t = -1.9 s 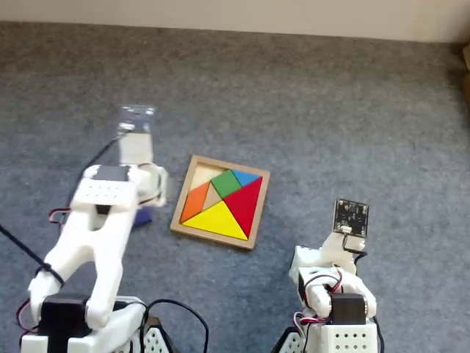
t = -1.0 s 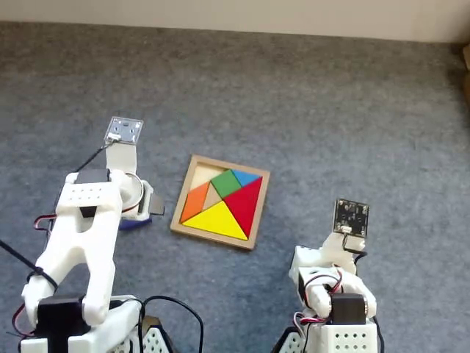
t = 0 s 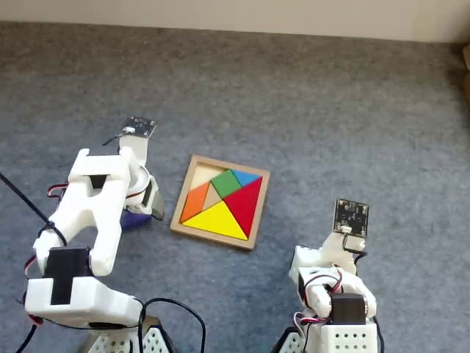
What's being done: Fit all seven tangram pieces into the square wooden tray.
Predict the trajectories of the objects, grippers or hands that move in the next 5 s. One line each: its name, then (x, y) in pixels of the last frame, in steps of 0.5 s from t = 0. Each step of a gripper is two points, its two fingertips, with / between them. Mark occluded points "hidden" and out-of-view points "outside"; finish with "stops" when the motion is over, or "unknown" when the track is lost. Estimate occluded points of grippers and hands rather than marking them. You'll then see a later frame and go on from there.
purple triangle tangram piece: (130, 218) (134, 212) (137, 206) (141, 201) hidden (212, 185) (211, 189) (210, 187) (210, 186) (209, 181) (206, 176)
left gripper: (120, 211)/(156, 218) (124, 206)/(154, 214) (128, 202)/(153, 210) (132, 197)/(152, 205) (184, 180)/(203, 190) (203, 178)/(221, 190) (201, 181)/(220, 191) (201, 180)/(219, 191) (201, 179)/(219, 190) (199, 176)/(216, 187) (195, 171)/(212, 180)

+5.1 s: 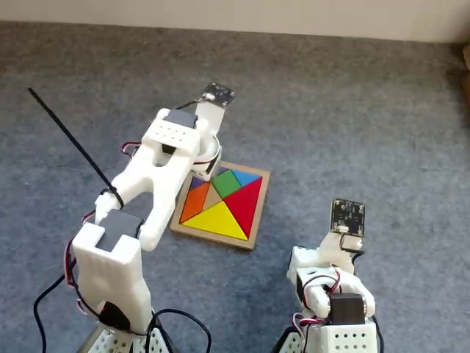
left gripper: (195, 170)/(211, 179) (195, 169)/(211, 178) (194, 169)/(211, 178) (193, 169)/(209, 177) (188, 169)/(199, 175) (184, 166)/(190, 168) (184, 153)/(188, 154) (189, 140)/(192, 141) (182, 131)/(185, 132) (166, 123)/(170, 123) (157, 118)/(160, 117)

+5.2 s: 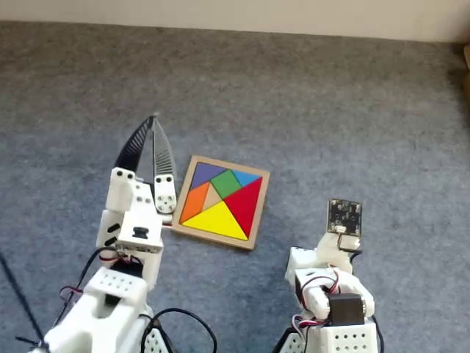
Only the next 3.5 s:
left gripper: (153, 115)/(156, 115) (151, 126)/(154, 127) (149, 138)/(152, 139) (132, 190)/(137, 191) (131, 236)/(136, 237) (132, 245)/(137, 246) stops

